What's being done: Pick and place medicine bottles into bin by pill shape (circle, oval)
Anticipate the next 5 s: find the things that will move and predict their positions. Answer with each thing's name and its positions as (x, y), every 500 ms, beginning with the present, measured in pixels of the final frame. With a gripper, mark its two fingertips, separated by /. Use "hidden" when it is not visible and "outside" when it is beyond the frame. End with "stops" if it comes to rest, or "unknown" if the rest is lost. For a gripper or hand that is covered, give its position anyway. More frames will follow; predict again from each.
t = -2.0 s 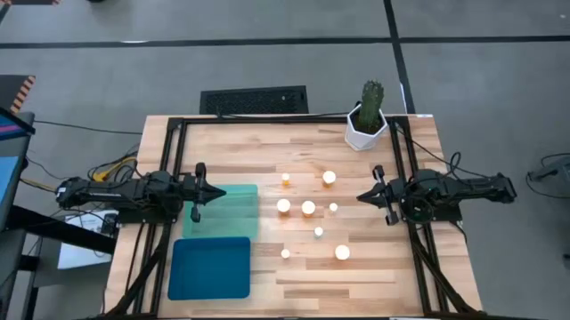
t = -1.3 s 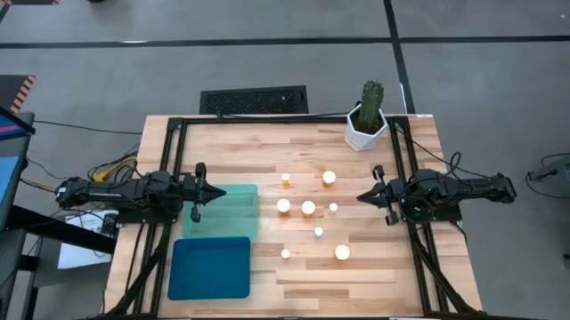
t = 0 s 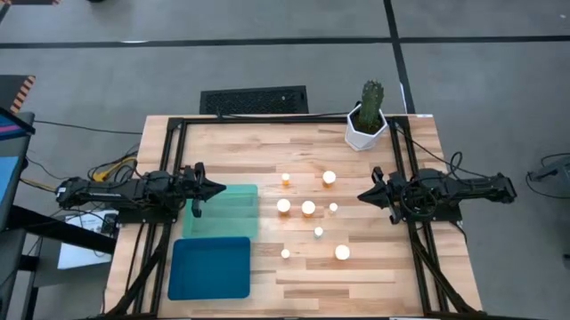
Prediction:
robot's left gripper: (226, 186)/(226, 186) (213, 165)/(212, 171) (223, 149)/(222, 158) (273, 168)/(275, 182) (296, 192)/(295, 205) (288, 195)/(287, 208) (286, 196)/(283, 215) (286, 198)/(283, 216) (285, 200)/(283, 213) (286, 200)/(285, 212) (282, 194)/(282, 207)
robot's right gripper: (360, 198)/(360, 196) (374, 167)/(373, 161) (391, 148)/(389, 140) (381, 154)/(381, 145) (381, 157)/(381, 148) (381, 160)/(380, 150) stops

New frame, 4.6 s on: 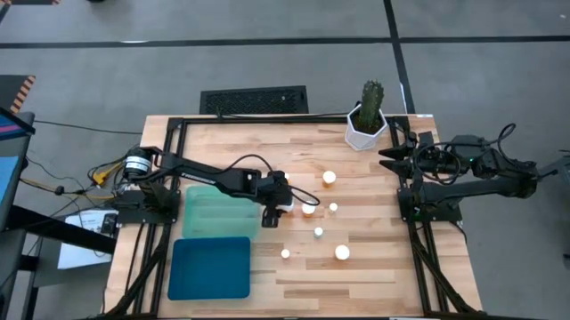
large orange pill bottle: (287, 206) (281, 202) (241, 236) (209, 250) (205, 257) (205, 259) stops
robot's left gripper: (288, 199)/(287, 211) (276, 195)/(277, 207) (237, 227)/(239, 241) (200, 242)/(206, 254) (202, 249)/(207, 262) (200, 253)/(207, 265) (203, 252)/(210, 264) (203, 252)/(210, 263) (203, 252)/(210, 264) (201, 252)/(209, 267) (204, 255)/(213, 271)

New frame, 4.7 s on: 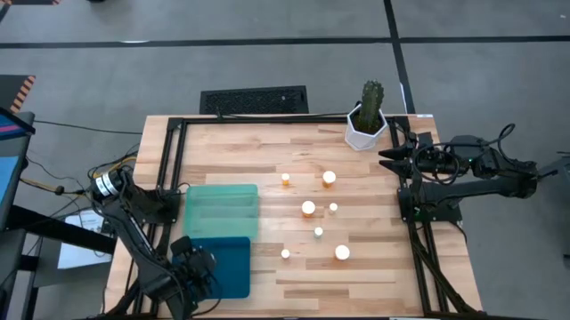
robot's left gripper: (203, 256)/(210, 272) (212, 237)/(222, 253) (262, 181)/(271, 198) (295, 160)/(300, 177) (295, 161)/(297, 176) (290, 166)/(291, 181) (288, 167)/(288, 182) (286, 168)/(286, 182) (287, 171)/(285, 183) stops

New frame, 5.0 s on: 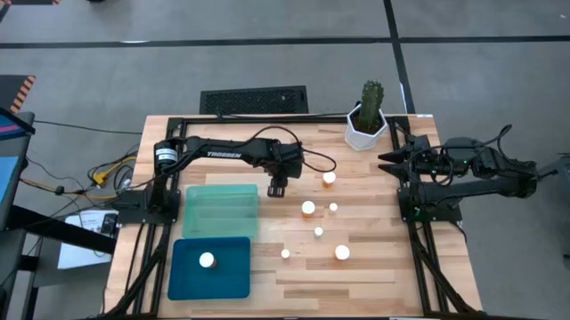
robot's left gripper: (286, 173)/(285, 181) (286, 174)/(285, 180) (283, 170)/(283, 176) (258, 174)/(259, 180) (241, 185)/(242, 193) (223, 193)/(225, 200) (216, 194)/(218, 200) (218, 192)/(220, 198) (219, 188)/(221, 194) (220, 190)/(222, 196) (219, 190)/(222, 199)

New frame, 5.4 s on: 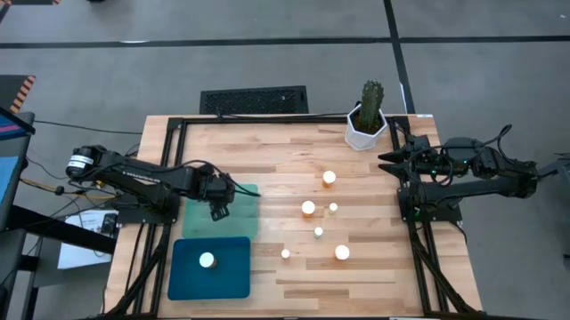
large orange pill bottle: (308, 209) (308, 209) (308, 209) (308, 209) (308, 209) (308, 209) (308, 209) (308, 209) (291, 205) (255, 230) (219, 256)
robot's left gripper: (221, 188)/(225, 199) (234, 177)/(239, 190) (274, 155)/(280, 169) (312, 172)/(315, 187) (319, 190)/(320, 204) (313, 201)/(313, 215) (309, 203)/(308, 216) (306, 204)/(306, 216) (298, 195)/(299, 207) (255, 219)/(257, 233) (216, 259)/(220, 273)

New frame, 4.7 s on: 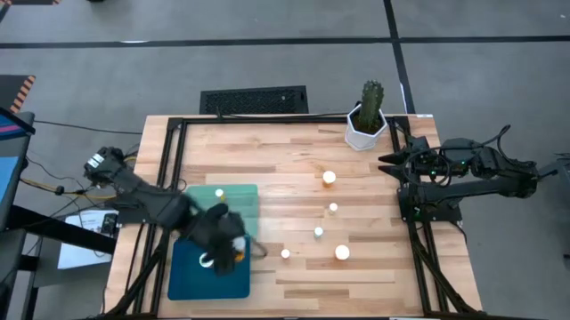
large orange pill bottle: (238, 248) (207, 261) (189, 271) (193, 275) (196, 279) (198, 279) hidden hidden (199, 279) (199, 279) hidden
robot's left gripper: (237, 240)/(240, 255) (202, 260)/(207, 274) (186, 259)/(194, 271) (191, 263)/(199, 274) (191, 269)/(200, 280) (193, 268)/(202, 278) (193, 268)/(202, 278) (193, 267)/(202, 278) (188, 267)/(200, 280) (190, 276)/(204, 292) (229, 240)/(242, 257)

